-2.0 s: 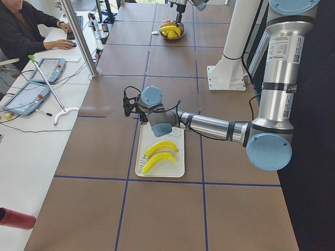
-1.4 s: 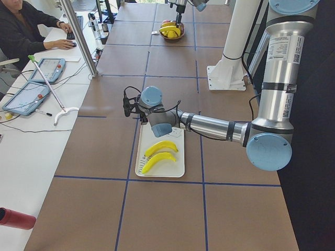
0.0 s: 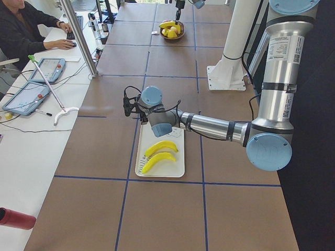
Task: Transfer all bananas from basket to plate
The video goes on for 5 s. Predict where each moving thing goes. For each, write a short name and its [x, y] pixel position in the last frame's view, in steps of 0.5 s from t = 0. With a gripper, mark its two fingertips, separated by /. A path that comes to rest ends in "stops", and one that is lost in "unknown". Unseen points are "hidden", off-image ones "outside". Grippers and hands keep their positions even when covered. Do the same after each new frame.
yellow banana: [171, 25] [167, 19] [160, 29] [161, 37] [164, 44] [166, 50] hidden hidden hidden [159, 70] [154, 106]
robot's left gripper: [142, 120]/[140, 105] [141, 118]/[140, 103] [141, 99]/[138, 84] [146, 74]/[141, 60] [154, 59]/[150, 45] [161, 56]/[158, 43] [165, 55]/[162, 42] [163, 52]/[163, 48] [161, 53]/[161, 49] [150, 73]/[149, 69] [153, 110]/[152, 106]
robot's right gripper: [176, 25]/[176, 25] [174, 17]/[174, 17] [165, 28]/[165, 28] [167, 40]/[167, 40] [173, 49]/[172, 49] [173, 50]/[173, 51] [174, 50]/[173, 51] [174, 49]/[174, 50] [175, 46]/[174, 48] [175, 40]/[174, 41] [172, 38]/[171, 38]

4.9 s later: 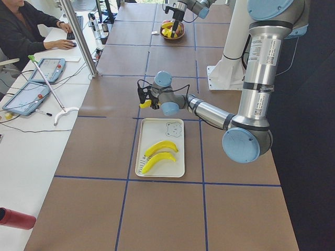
yellow banana: [153, 103] [157, 119] [158, 130] [159, 132] [160, 134] stops
robot's left gripper: [151, 104]/[150, 100] [156, 125]/[155, 121] [156, 134]/[155, 129] [158, 136]/[155, 123] [153, 127]/[150, 113] [151, 122]/[148, 108] [149, 119]/[147, 105] stops
robot's right gripper: [172, 38]/[172, 38] [171, 38]/[171, 38] [171, 38]/[171, 38] [170, 37]/[170, 37] [169, 31]/[168, 29] [172, 20]/[170, 16] [176, 21]/[174, 18] [177, 23]/[175, 21] [177, 25]/[174, 22] [177, 25]/[175, 24] [177, 25]/[176, 24]

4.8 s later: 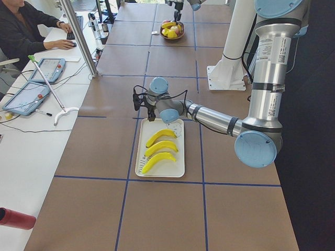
darker yellow banana: [170, 25] [163, 25] [157, 25] [151, 25] [151, 39] hidden hidden [161, 54] [161, 54] [161, 54] [159, 58]
robot's left gripper: [149, 119]/[147, 106] [149, 119]/[147, 106] [149, 118]/[147, 104] [149, 106]/[147, 92] [152, 83]/[150, 69] [157, 66]/[155, 53] [158, 60]/[155, 47] [156, 59]/[154, 47] [158, 59]/[156, 47] [158, 56]/[157, 52] [156, 58]/[155, 53]
robot's right gripper: [177, 26]/[175, 24] [176, 20]/[175, 20] [170, 13]/[169, 13] [158, 22]/[157, 22] [158, 40]/[158, 40] [163, 51]/[163, 52] [167, 54]/[166, 55] [170, 55]/[169, 56] [170, 56]/[169, 56] [170, 54]/[169, 56] [171, 51]/[170, 53]

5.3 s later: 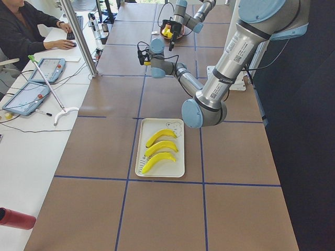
darker yellow banana: [157, 64] [149, 93] [152, 113] [154, 121] [157, 125] hidden hidden hidden [158, 125] stops
robot's left gripper: [151, 68]/[150, 64] [144, 100]/[142, 96] [147, 120]/[146, 116] [151, 127]/[148, 119] [153, 122]/[149, 110] [139, 134]/[140, 120] [126, 161]/[132, 146] [140, 173]/[145, 155] [145, 180]/[148, 161] [146, 181]/[148, 162] [146, 183]/[149, 164]
robot's right gripper: [171, 48]/[170, 51] [169, 46]/[168, 48] [164, 39]/[164, 41] [161, 37]/[161, 37] [156, 31]/[156, 29] [156, 19]/[154, 14] [157, 3]/outside outside outside outside outside

